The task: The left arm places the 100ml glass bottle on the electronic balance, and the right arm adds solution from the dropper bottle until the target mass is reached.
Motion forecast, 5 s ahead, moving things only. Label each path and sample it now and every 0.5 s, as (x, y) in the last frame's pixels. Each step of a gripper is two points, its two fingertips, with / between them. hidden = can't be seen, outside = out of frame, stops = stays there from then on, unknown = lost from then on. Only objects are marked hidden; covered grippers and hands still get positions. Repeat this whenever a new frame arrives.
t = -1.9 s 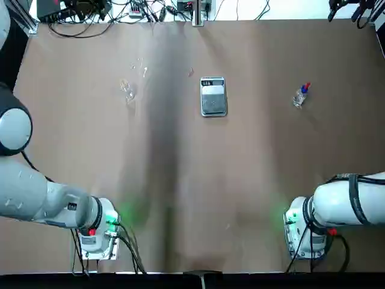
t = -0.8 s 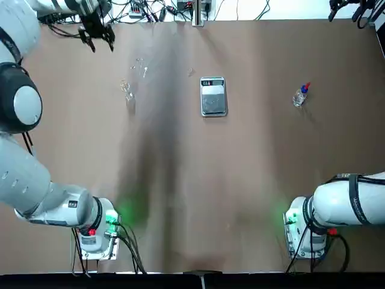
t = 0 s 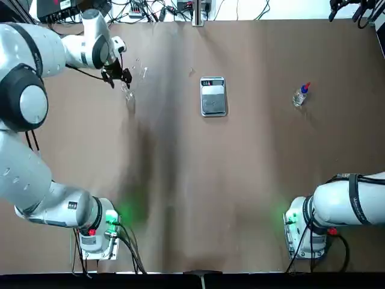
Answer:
clear glass bottle: (128, 91) (128, 91) (127, 90) (127, 89) (134, 84) (155, 74) (175, 68) (191, 73) (202, 83) (208, 86) (210, 88)
left gripper: (113, 88)/(129, 88) (119, 90)/(130, 90) (120, 86)/(130, 87) (121, 82)/(130, 83) (128, 76)/(136, 76) (148, 67)/(158, 66) (168, 62)/(178, 60) (186, 68)/(195, 66) (197, 76)/(206, 74) (202, 79)/(211, 77) (204, 81)/(216, 79)
right gripper: (330, 21)/(353, 21) (330, 21)/(354, 21) (331, 21)/(354, 21) (331, 21)/(354, 21) (332, 22)/(355, 23) (335, 27)/(358, 28) (338, 31)/(361, 33) (340, 31)/(362, 33) (336, 46)/(355, 48) (326, 65)/(343, 65) (315, 75)/(329, 77)

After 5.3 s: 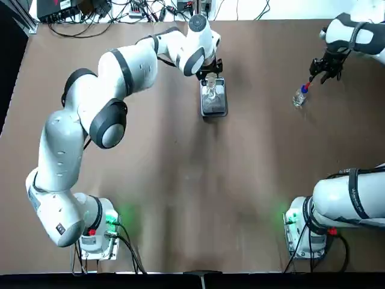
left gripper: (205, 82)/(218, 79) (195, 68)/(213, 61) (165, 27)/(185, 21) outside outside outside outside outside outside outside outside
right gripper: (310, 81)/(322, 84) (306, 84)/(316, 86) (304, 85)/(312, 87) (305, 86)/(311, 88) (306, 86)/(310, 88) (306, 86)/(309, 88) (306, 86)/(309, 88) (306, 86)/(309, 88) (306, 86)/(309, 88) (307, 85)/(309, 86) (307, 83)/(310, 85)

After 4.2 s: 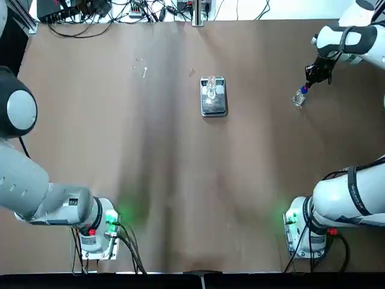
dropper with red bulb: (305, 90) (305, 89) (305, 88) (306, 87) (309, 85) (312, 79) (313, 78) (314, 74) (311, 69) (306, 64) (292, 61)
right gripper: (306, 85)/(309, 87) (307, 84)/(310, 86) (308, 82)/(310, 84) (309, 81)/(312, 82) (311, 79)/(314, 81) (315, 73)/(318, 75) (316, 71)/(319, 72) (317, 67)/(321, 69) (314, 62)/(318, 64) (309, 57)/(312, 58) (295, 52)/(298, 54)

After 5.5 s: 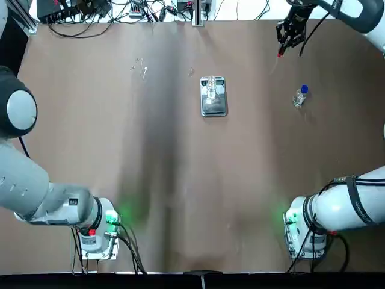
dropper with red bulb: (276, 61) (264, 56) (250, 55) (236, 58) (225, 59) (218, 64) (216, 68) (215, 72) (214, 73) (214, 74) (215, 69)
right gripper: (279, 53)/(282, 55) (267, 48)/(270, 49) (252, 47)/(255, 49) (237, 50)/(240, 51) (227, 50)/(230, 52) (220, 55)/(223, 56) (217, 60)/(220, 61) (216, 64)/(219, 65) (215, 66)/(218, 67) (214, 67)/(217, 68) (215, 61)/(218, 62)

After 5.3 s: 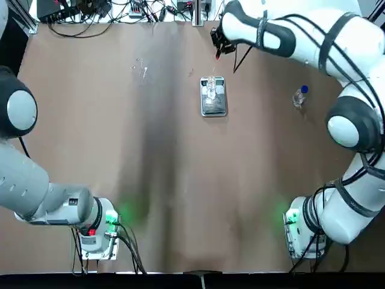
dropper with red bulb: (215, 64) (237, 47) (269, 47) (302, 49) (307, 62) (309, 72) (311, 79) stops
right gripper: (217, 55)/(220, 56) (238, 38)/(241, 39) (271, 38)/(275, 40) (306, 40)/(309, 41) (310, 53)/(314, 55) (312, 64)/(315, 66) (314, 72)/(317, 73) (314, 71)/(317, 73) stops

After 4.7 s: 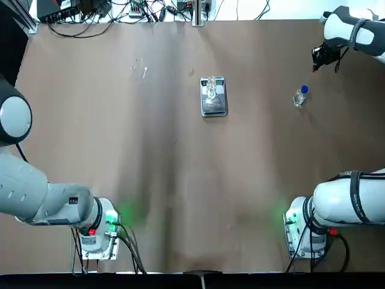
dropper with red bulb: (310, 76) (310, 76) (311, 77) (311, 78) (311, 78) (310, 85) (309, 85) (309, 84) (309, 83) (307, 85) (305, 89)
right gripper: (313, 68)/(316, 70) (314, 69)/(317, 71) (315, 70)/(318, 72) (315, 70)/(318, 72) (315, 71)/(318, 73) (313, 79)/(316, 80) (313, 79)/(316, 81) (313, 77)/(316, 79) (313, 76)/(316, 78) (310, 78)/(314, 80) (307, 76)/(318, 77)

